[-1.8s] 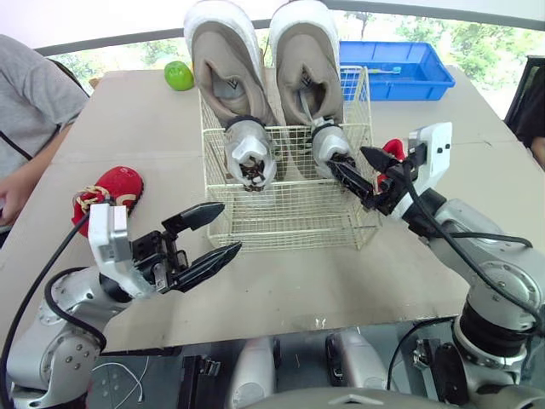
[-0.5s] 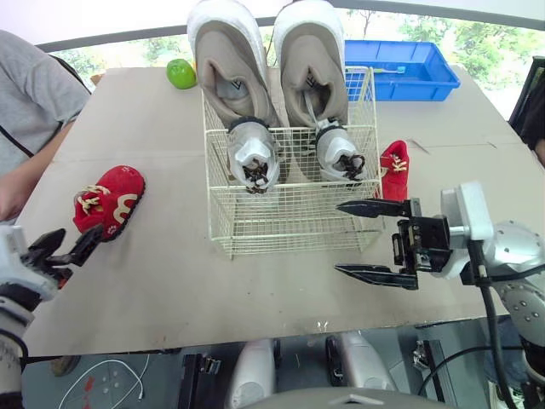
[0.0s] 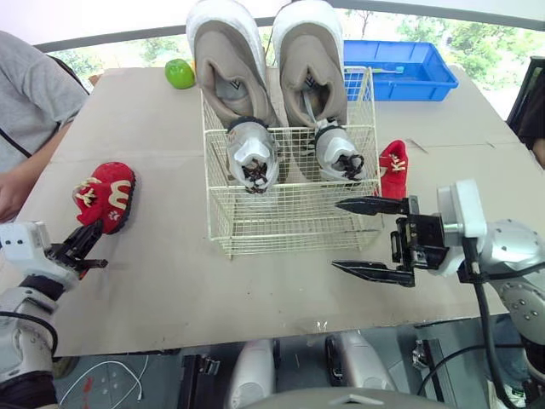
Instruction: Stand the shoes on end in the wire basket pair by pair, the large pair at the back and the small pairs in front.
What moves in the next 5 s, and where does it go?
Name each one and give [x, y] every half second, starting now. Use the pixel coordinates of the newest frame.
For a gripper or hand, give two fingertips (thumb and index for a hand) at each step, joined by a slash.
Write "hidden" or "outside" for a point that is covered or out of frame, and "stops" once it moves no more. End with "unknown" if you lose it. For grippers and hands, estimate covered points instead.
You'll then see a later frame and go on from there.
small red shoe with yellow laces: [105, 198] [53, 19] [334, 60] [358, 176] [362, 169] [337, 160] [338, 134] [335, 102] [332, 95] [329, 94] [318, 103]
small red shoe with yellow laces: [393, 176] [404, 179] [397, 176] stops
small silver shoe with dark laces: [254, 160] [265, 159] [257, 158] stops
left gripper: [96, 222]/[102, 222] [51, 32]/[59, 34] [261, 92]/[269, 107] [291, 156]/[291, 163] [303, 143]/[295, 169] [273, 137]/[282, 151] [250, 119]/[260, 124] [296, 146]/[300, 158] [308, 148]/[314, 159] [307, 142]/[318, 148] [309, 132]/[323, 139]
right gripper: [335, 204]/[331, 262] [345, 132]/[330, 186] [451, 0]/[440, 52] [366, 131]/[364, 174] [375, 139]/[371, 164] [362, 139]/[358, 157] [372, 133]/[365, 146] [366, 111]/[358, 121] [361, 103]/[351, 114] [356, 100]/[346, 111] [347, 110]/[338, 121]

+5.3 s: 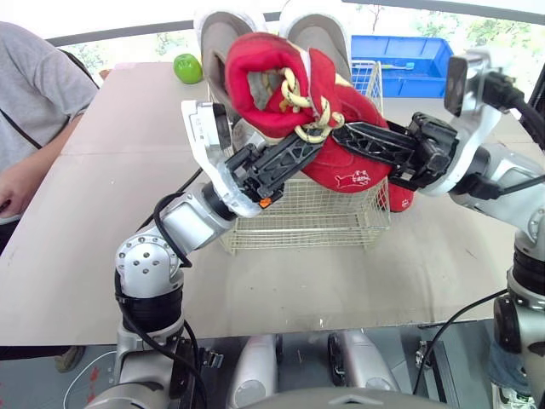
small red shoe with yellow laces: [308, 112] [288, 126] [269, 139] [249, 152] [234, 176] [234, 208] [260, 210] [272, 208] [272, 208] [266, 203] [254, 196]
small silver shoe with dark laces: [258, 157] hidden hidden hidden [252, 156] [245, 157] [248, 157] [251, 158] [251, 158] [242, 155] [231, 150]
left gripper: [312, 124]/[326, 135] [290, 143]/[301, 154] [267, 161]/[276, 172] [245, 179]/[251, 190] [227, 195]/[231, 207] [230, 201]/[235, 226] [212, 204]/[219, 235] [227, 209]/[235, 243] [257, 193]/[270, 230] [252, 180]/[266, 212] [230, 179]/[239, 200]
right gripper: [341, 122]/[331, 133] [353, 144]/[343, 169] [366, 166]/[354, 204] [378, 187]/[365, 240] [379, 191]/[366, 246] [377, 196]/[365, 251] [372, 194]/[364, 250] [356, 192]/[350, 251] [356, 195]/[349, 253] [361, 197]/[354, 252] [359, 195]/[353, 251]
human hand on the left: [2, 215]/[9, 216] [1, 210]/[6, 214] [1, 205]/[4, 212] [0, 200]/[2, 210] [0, 201]/[1, 212] [0, 204]/[0, 216] outside outside outside outside outside

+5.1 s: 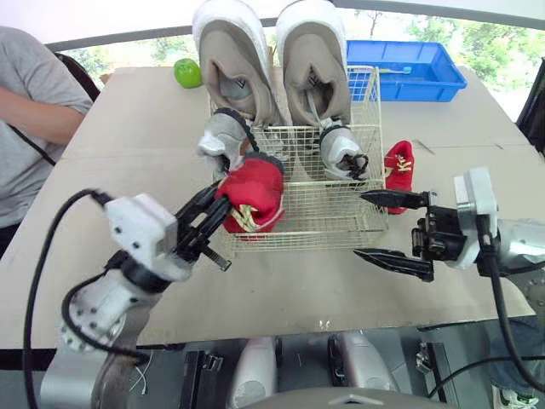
small red shoe with yellow laces: [252, 194] [230, 203] [238, 210] [244, 208] [245, 206] [242, 205] [247, 203] [249, 205] [247, 206] [249, 206] [253, 205]
small red shoe with yellow laces: [397, 176] [393, 176] [393, 176] [399, 178] [399, 177] [394, 175] [413, 173] [396, 146] [370, 148] [356, 189] [350, 216]
small silver shoe with dark laces: [228, 149] [228, 159] [232, 161] [240, 158] [239, 157] [233, 157] [238, 156] [237, 157] [235, 158] [240, 158] [244, 158]
left gripper: [226, 179]/[233, 198] [203, 198]/[213, 208] [210, 207]/[221, 217] [196, 227]/[222, 242] [233, 243]/[257, 282] [254, 236]/[278, 278] [266, 232]/[291, 276] [265, 236]/[280, 285] [255, 236]/[266, 288] [247, 234]/[261, 283] [244, 239]/[259, 286]
right gripper: [359, 195]/[353, 251] [357, 201]/[353, 256] [356, 201]/[350, 256] [382, 189]/[370, 233] [422, 179]/[408, 209] [404, 169]/[401, 181] [421, 162]/[421, 167] [418, 142]/[412, 150] [397, 151]/[388, 162] [377, 189]/[370, 200] [368, 214]/[362, 225]

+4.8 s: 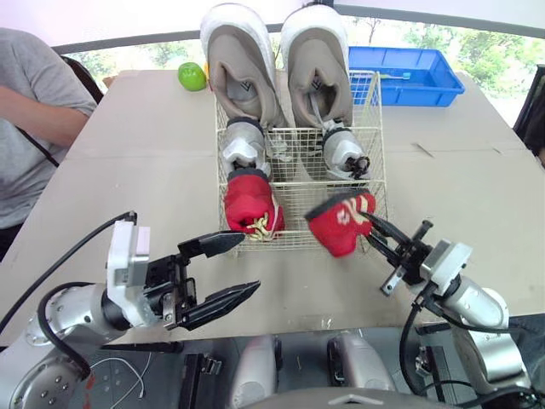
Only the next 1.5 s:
small red shoe with yellow laces: [342, 222] [352, 209] [352, 203] [354, 201]
left gripper: [245, 235]/[261, 283] [244, 243]/[260, 290] [245, 247]/[260, 297] [244, 251]/[259, 301]
right gripper: [359, 212]/[355, 224] [371, 212]/[364, 221] [373, 210]/[360, 223] [377, 214]/[356, 234]

